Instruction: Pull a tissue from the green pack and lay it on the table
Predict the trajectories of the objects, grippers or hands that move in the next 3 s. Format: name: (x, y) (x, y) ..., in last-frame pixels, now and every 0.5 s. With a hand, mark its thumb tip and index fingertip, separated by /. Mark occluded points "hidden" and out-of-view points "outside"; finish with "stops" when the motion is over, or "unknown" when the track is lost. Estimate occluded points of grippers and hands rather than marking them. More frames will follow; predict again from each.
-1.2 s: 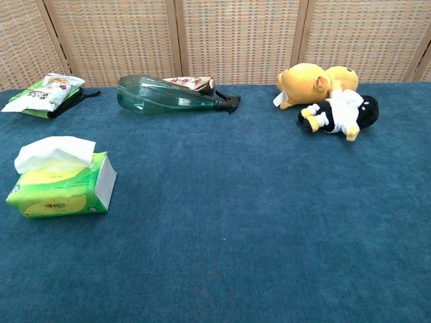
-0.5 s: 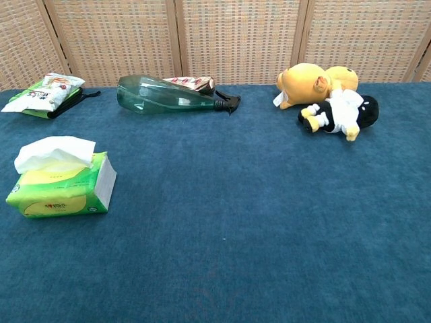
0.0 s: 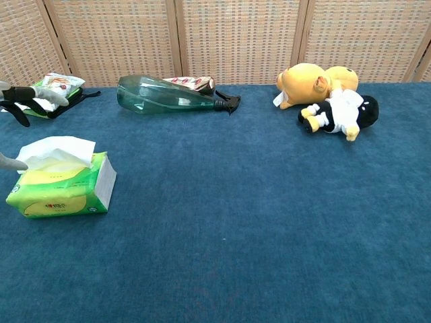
white tissue: (55, 155) (55, 154) (54, 148) (57, 106) (155, 73) (213, 172) (215, 192)
robot hand: (27, 168)/(67, 104) (48, 165)/(71, 135) (56, 140)/(59, 134) (52, 64)/(52, 59) (137, 33)/(136, 27) (215, 196)/(223, 173) (185, 153)/(215, 61)

